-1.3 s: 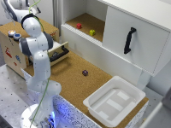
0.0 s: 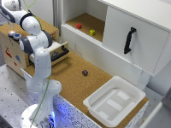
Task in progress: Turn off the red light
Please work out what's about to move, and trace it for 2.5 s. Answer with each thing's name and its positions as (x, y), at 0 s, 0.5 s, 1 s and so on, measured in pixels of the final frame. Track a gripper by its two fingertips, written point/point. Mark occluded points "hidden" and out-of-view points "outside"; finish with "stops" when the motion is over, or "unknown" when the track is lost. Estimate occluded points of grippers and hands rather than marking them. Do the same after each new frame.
gripper: (14, 23)/(11, 24) (13, 26)/(12, 26) (12, 27)/(12, 27) (14, 25)/(14, 25) (21, 21)/(16, 22) (29, 21)/(19, 22)

